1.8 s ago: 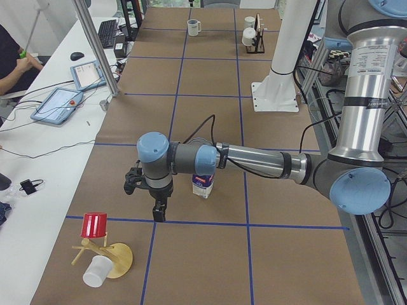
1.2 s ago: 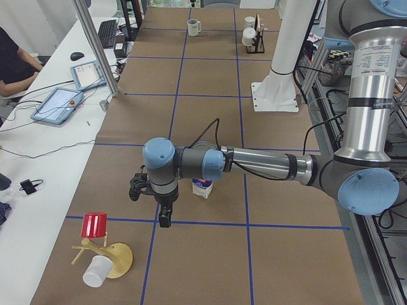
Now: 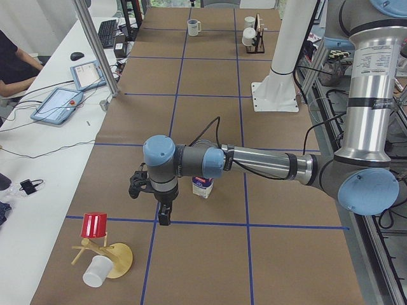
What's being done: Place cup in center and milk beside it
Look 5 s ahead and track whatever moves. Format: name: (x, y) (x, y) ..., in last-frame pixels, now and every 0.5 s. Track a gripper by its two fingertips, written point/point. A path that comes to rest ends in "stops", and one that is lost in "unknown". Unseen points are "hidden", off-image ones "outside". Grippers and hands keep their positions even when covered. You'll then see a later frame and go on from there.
white mug: (193, 27) (193, 27) (193, 27) (193, 27) (193, 27) (193, 27) (192, 27) (185, 25) (167, 35) (171, 56) (176, 76)
robot's left gripper: (167, 223)/(172, 200) (166, 221)/(171, 199) (170, 227)/(174, 204) (170, 228)/(175, 205) (170, 228)/(175, 205) (170, 227)/(174, 204) (169, 226)/(174, 203) (169, 226)/(174, 204) (168, 227)/(173, 204) (168, 228)/(173, 205) (168, 231)/(173, 208)
robot's right gripper: (193, 9)/(194, 4) (191, 10)/(192, 5) (189, 15)/(189, 10) (189, 19)/(188, 14) (192, 25)/(191, 21) (193, 27)/(192, 24) (191, 25)/(191, 24) (175, 21)/(175, 21) (164, 38)/(164, 37) (167, 61)/(167, 61) (173, 72)/(173, 72)

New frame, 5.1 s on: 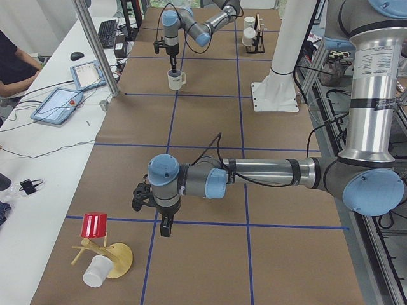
robot's left gripper: (168, 232)/(173, 209) (167, 231)/(172, 208) (163, 216)/(169, 194) (164, 189)/(170, 168) (186, 168)/(195, 150) (195, 171)/(206, 156) (196, 177)/(207, 161) (197, 179)/(207, 164) (198, 181)/(208, 166) (199, 181)/(209, 168) (201, 173)/(206, 166)
robot's right gripper: (174, 73)/(174, 73) (177, 77)/(177, 77) (176, 79)/(176, 76) (168, 65)/(169, 59) (166, 49)/(169, 44) (169, 42)/(171, 37) stops

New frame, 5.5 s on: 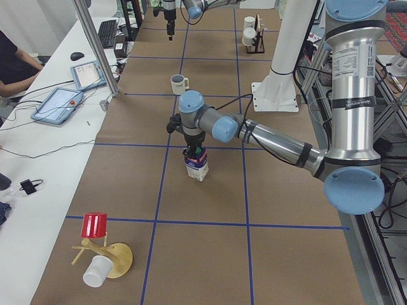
blue and white milk carton: (196, 164) (177, 118) (174, 101) (173, 87) (174, 87) stops
robot's left gripper: (185, 145)/(190, 137) (171, 107)/(174, 101) (170, 88)/(171, 82) (170, 81)/(171, 76) (173, 82)/(173, 77) (173, 80)/(174, 70) (175, 83)/(177, 71) (167, 123)/(171, 109) (159, 187)/(165, 169) (158, 217)/(162, 196) (156, 221)/(159, 199)
robot's right gripper: (171, 41)/(173, 36) (174, 40)/(176, 35) (176, 40)/(178, 35) (176, 40)/(178, 35) (176, 40)/(178, 35) (177, 40)/(179, 36) (178, 41)/(180, 36) (179, 35)/(180, 28) (183, 22)/(184, 17) (190, 15)/(191, 11) (192, 14)/(193, 10)

